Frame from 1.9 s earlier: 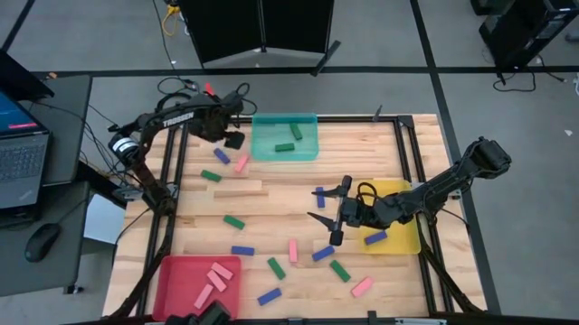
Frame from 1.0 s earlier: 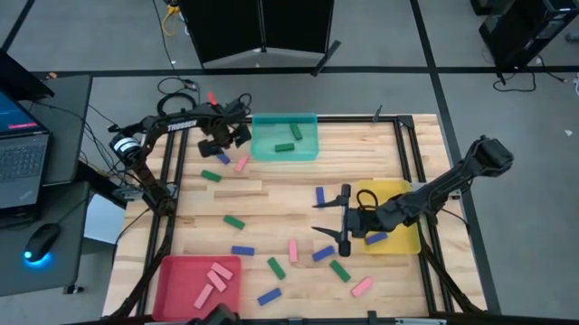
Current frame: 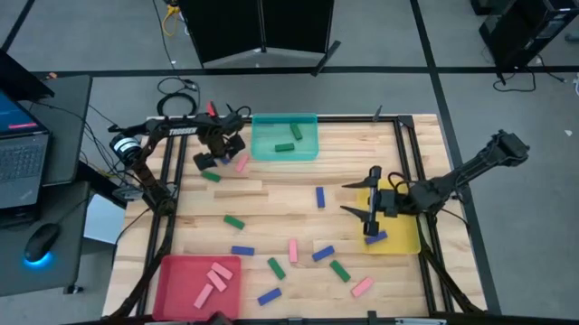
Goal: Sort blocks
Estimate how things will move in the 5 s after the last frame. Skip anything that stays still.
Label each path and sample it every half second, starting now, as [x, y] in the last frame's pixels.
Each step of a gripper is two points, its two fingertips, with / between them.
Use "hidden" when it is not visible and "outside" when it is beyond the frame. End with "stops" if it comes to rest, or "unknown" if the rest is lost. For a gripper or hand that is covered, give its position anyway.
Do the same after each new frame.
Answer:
blue block: [222, 156] [222, 156] [222, 156] [222, 156] [222, 155] hidden hidden hidden [371, 195] [371, 201] [372, 205]
robot's left gripper: [218, 166]/[231, 159] [221, 164]/[233, 157] [219, 163]/[231, 155] [221, 160]/[226, 157] [222, 159]/[226, 157] [226, 150]/[231, 147] [268, 132]/[274, 132] [348, 167]/[351, 169] [368, 196]/[373, 202] [363, 181]/[373, 194] [308, 154]/[319, 165]
robot's right gripper: [340, 206]/[342, 186] [341, 198]/[344, 179] [341, 198]/[344, 179] [341, 198]/[344, 179] [341, 198]/[344, 179] [341, 198]/[344, 179] [350, 201]/[352, 181] [396, 195]/[393, 174] [400, 189]/[396, 169] [392, 191]/[390, 172] [369, 198]/[369, 179]

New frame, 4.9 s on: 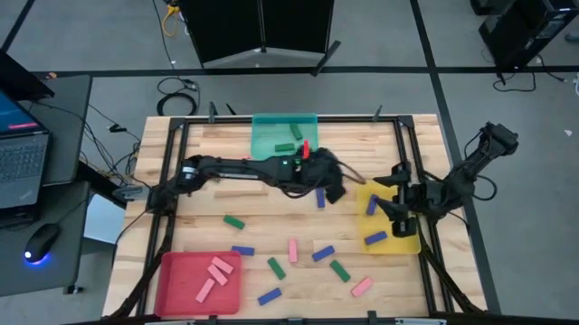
robot's left gripper: [325, 161]/[335, 173] [259, 145]/[271, 153] [256, 164]/[261, 169] [268, 159]/[271, 163] [256, 145]/[258, 149] [252, 142]/[255, 145] [260, 160]/[263, 163] [246, 168]/[249, 174] [237, 192]/[237, 200] [235, 211]/[233, 220] [238, 214]/[234, 229]
robot's right gripper: [374, 198]/[374, 178] [338, 203]/[340, 185] [302, 226]/[303, 210] [322, 262]/[318, 246] [319, 263]/[316, 248] [319, 249]/[318, 243] [344, 213]/[345, 206] [383, 208]/[388, 202] [363, 208]/[374, 191] [354, 209]/[362, 193] [353, 209]/[360, 194]

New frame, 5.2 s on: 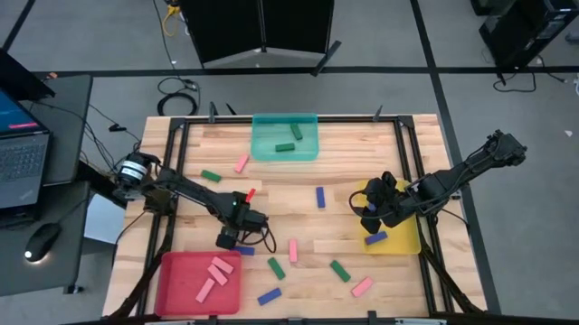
robot's left gripper: [237, 217]/[234, 227] [254, 198]/[254, 204] [277, 131]/[280, 136] [275, 124]/[287, 134] [237, 114]/[249, 124] [212, 130]/[224, 139] [210, 138]/[223, 148] [220, 159]/[231, 170] [230, 158]/[241, 168] [233, 158]/[244, 167] [239, 166]/[244, 170]
robot's right gripper: [353, 209]/[360, 194] [349, 207]/[356, 191] [333, 209]/[340, 193] [319, 202]/[330, 190] [314, 199]/[326, 191] [314, 200]/[325, 193] [321, 194]/[326, 191] [367, 201]/[372, 197] [389, 213]/[402, 206] [365, 217]/[378, 203] [355, 221]/[365, 204]

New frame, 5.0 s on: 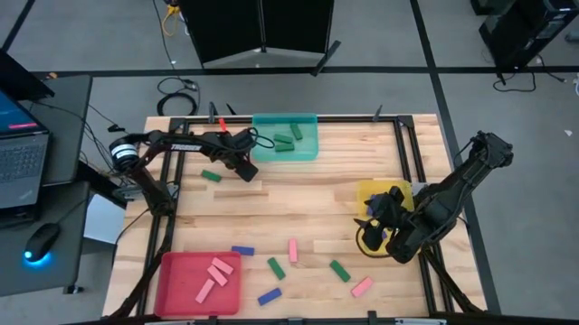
blue block: [242, 251] [242, 251] [242, 251] [242, 251] [242, 251] [242, 251] [242, 251] [243, 244] [243, 237] [269, 213] [339, 204]
pink block: hidden [242, 161] [223, 225] [208, 281] [198, 297] [194, 302] [191, 305] stops
robot's left gripper: [239, 166]/[244, 170] [237, 165]/[240, 168] [222, 219]/[221, 225] [199, 284]/[198, 290] [189, 297]/[189, 309] [201, 303]/outside [195, 294]/outside [190, 244]/[194, 276] [196, 181]/[202, 205] [200, 155]/[211, 171] [200, 149]/[211, 160]
robot's right gripper: [355, 221]/[365, 204] [350, 216]/[360, 199] [344, 216]/[353, 198] [347, 226]/[353, 207] [332, 242]/[335, 221] [276, 254]/[280, 232] [251, 263]/[253, 242] [248, 257]/[250, 241] [250, 248]/[251, 242] [269, 219]/[272, 212] [348, 213]/[353, 208]

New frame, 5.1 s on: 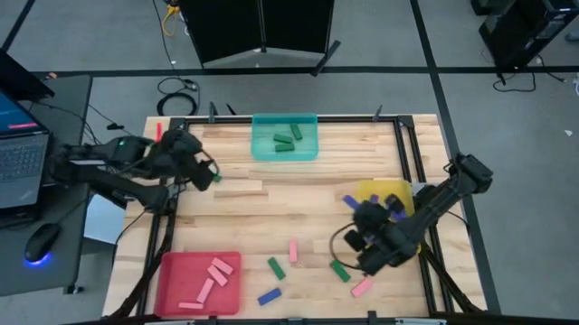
blue block: [354, 204] [386, 209] [383, 220] [381, 226] [381, 226] [381, 226] [381, 226] [381, 226] [381, 226] hidden hidden
green block: [211, 176] [211, 176] [211, 176] [211, 176] [211, 176] hidden hidden hidden [287, 139] [300, 152] [300, 152]
robot's left gripper: [202, 150]/[212, 161] [202, 143]/[211, 155] [202, 146]/[204, 160] [208, 162]/[207, 177] [211, 168]/[210, 183] [211, 178]/[211, 183] [236, 167]/[236, 172] [275, 141]/[278, 145] [279, 123]/[289, 133] [261, 137]/[266, 152] [238, 164]/[241, 181]
robot's right gripper: [359, 214]/[365, 209] [389, 222]/[395, 219] [375, 236]/[395, 224] [375, 233]/[392, 221] [376, 232]/[391, 220] [375, 232]/[390, 220] [374, 229]/[388, 218] [355, 228]/[368, 215] [327, 236]/[337, 221] [301, 244]/[312, 230] [288, 251]/[302, 240]

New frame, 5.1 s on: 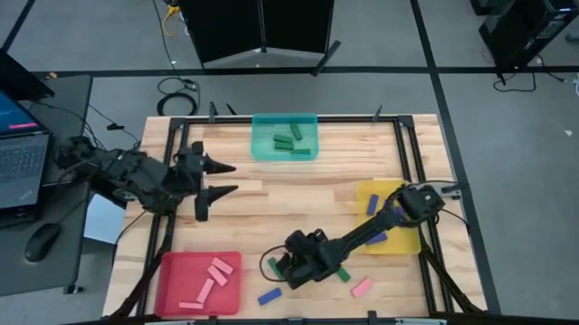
pink block: hidden hidden hidden [233, 255] [221, 267] [223, 274] [232, 274] [234, 274] [234, 274] [234, 274] hidden
robot's left gripper: [236, 169]/[239, 186] [223, 190]/[224, 210] [207, 195]/[209, 216] [206, 194]/[208, 214] [204, 189]/[208, 209] [206, 192]/[210, 211] [229, 205]/[233, 223] [254, 243]/[254, 261] [267, 288]/[265, 305] [270, 284]/[273, 305] [270, 284]/[273, 303]
robot's right gripper: [285, 253]/[299, 241] [290, 251]/[298, 246] [261, 257]/[265, 252] [225, 257]/[227, 249] [211, 276]/[213, 268] [208, 282]/[212, 259] [229, 276]/[232, 253] [315, 233]/[325, 216] [343, 217]/[354, 200] [343, 224]/[352, 207] [345, 229]/[353, 211]

